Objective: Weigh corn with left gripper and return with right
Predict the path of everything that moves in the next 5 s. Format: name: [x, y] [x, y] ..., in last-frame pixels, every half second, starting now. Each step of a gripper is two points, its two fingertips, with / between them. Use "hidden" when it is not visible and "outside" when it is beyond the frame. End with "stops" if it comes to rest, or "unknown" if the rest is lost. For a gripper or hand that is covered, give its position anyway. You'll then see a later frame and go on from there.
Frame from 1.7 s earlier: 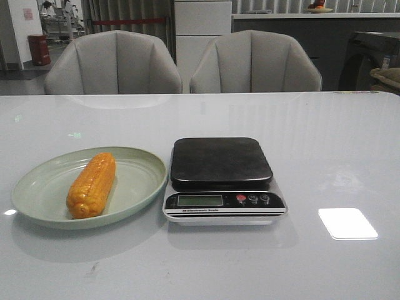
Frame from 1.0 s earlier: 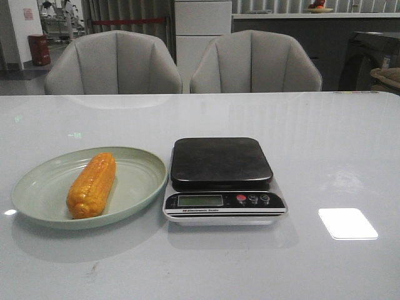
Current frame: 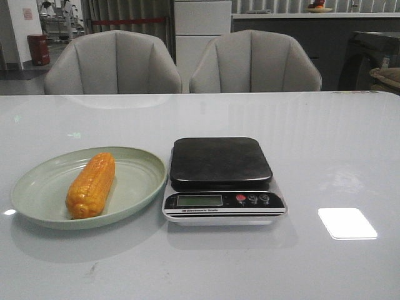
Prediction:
orange corn cob: [91, 186] [91, 186] [93, 183] [100, 168] [107, 153] [155, 145] [211, 147] [220, 154] stops
robot's left gripper: outside outside outside/[37, 103] [80, 158]/[117, 162] [92, 202]/[113, 206] [158, 135]/[178, 135] [214, 169]/[248, 171] [207, 141]/[247, 139] [102, 101]/[143, 94] outside/[32, 89] outside

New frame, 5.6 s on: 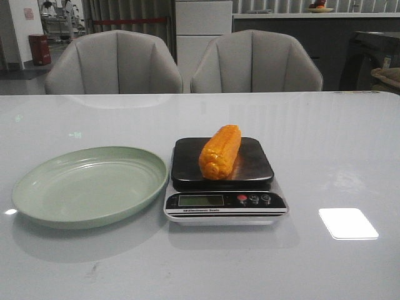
orange corn cob: [220, 152] [220, 152] [220, 152] [220, 152] [220, 152] [220, 152] [194, 157] [151, 164] [107, 172] [88, 178] [88, 182]
robot's right gripper: outside outside outside outside [265, 64]/[317, 77] [209, 108]/[256, 117] [189, 166]/[235, 170] [173, 143]/[208, 147] [77, 171]/[117, 175] [52, 196]/[104, 203] [97, 108]/[150, 114]

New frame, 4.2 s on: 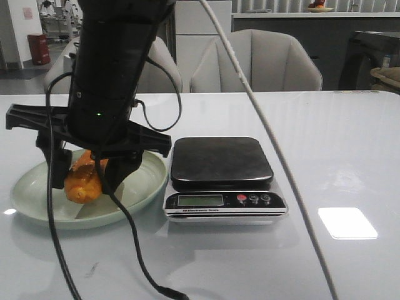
orange corn cob: [88, 175] [88, 180] [88, 184] stops
robot's right gripper: [61, 193]/[102, 199] [53, 168]/[107, 175] [143, 60]/[194, 65] [297, 12]/[355, 21] outside outside outside outside outside outside outside

